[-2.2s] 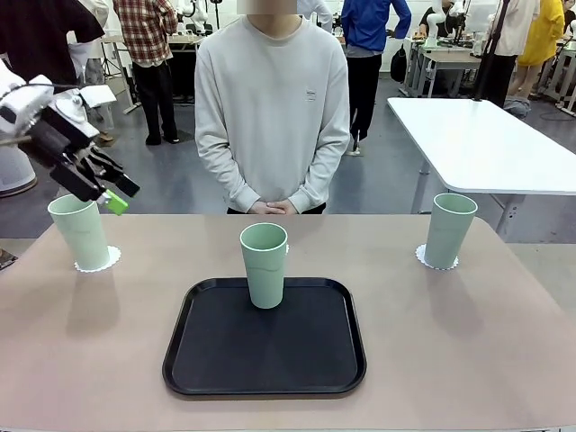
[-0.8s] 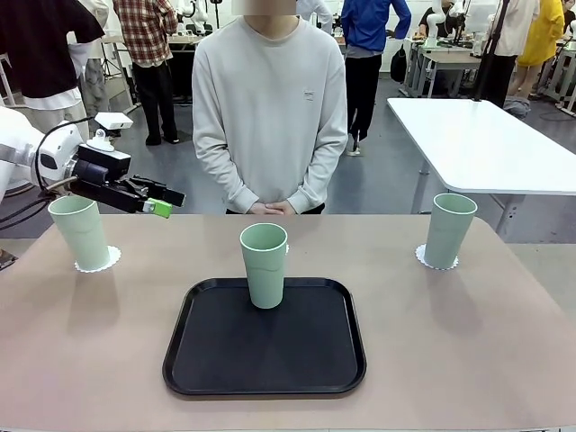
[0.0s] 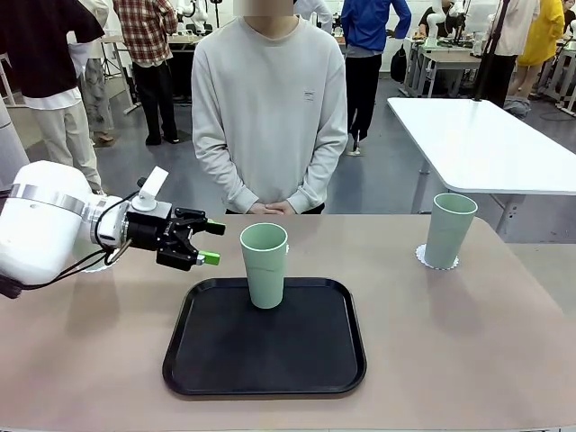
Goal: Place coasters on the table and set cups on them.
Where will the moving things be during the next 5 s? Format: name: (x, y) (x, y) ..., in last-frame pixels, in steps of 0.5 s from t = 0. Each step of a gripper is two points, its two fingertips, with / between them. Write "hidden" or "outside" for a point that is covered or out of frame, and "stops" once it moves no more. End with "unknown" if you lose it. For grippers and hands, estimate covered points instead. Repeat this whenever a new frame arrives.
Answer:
light green cup: (265, 265) (265, 265) (265, 265) (265, 265) (266, 265) (270, 266) (273, 255) (273, 226) (274, 198) (270, 197) (269, 202)
robot's left gripper: (220, 260)/(226, 231) (222, 276)/(229, 246) (242, 283)/(247, 256) (248, 280)/(252, 255) (258, 288)/(263, 262) (274, 294)/(280, 267) (288, 280)/(290, 273) (284, 240)/(288, 221) (281, 219)/(285, 204) (281, 220)/(285, 204) (270, 218)/(273, 203)

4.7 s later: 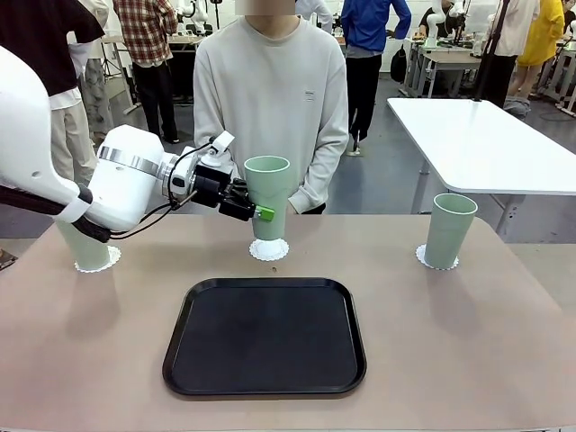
light green cup: (267, 196) (270, 205) (272, 209) (272, 213) (271, 218) (270, 221) stops
robot's left gripper: (275, 216)/(278, 202) (274, 223)/(277, 208) (279, 227)/(284, 211) (278, 231)/(282, 216) (276, 236)/(281, 221) (274, 240)/(280, 224) (272, 242)/(280, 223) (271, 242)/(280, 222) (270, 242)/(278, 222) (267, 243)/(276, 223) (265, 242)/(273, 222)

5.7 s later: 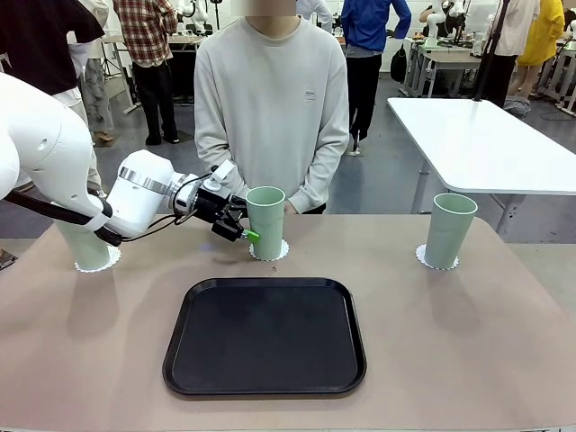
robot's left gripper: (260, 239)/(268, 220) (250, 238)/(259, 220) (234, 226)/(239, 208) (187, 230)/(181, 205) (163, 224)/(154, 205) (173, 218)/(163, 200) (172, 217)/(163, 199) (151, 229)/(133, 224) (61, 183)/(41, 196) (7, 176)/(21, 209) outside

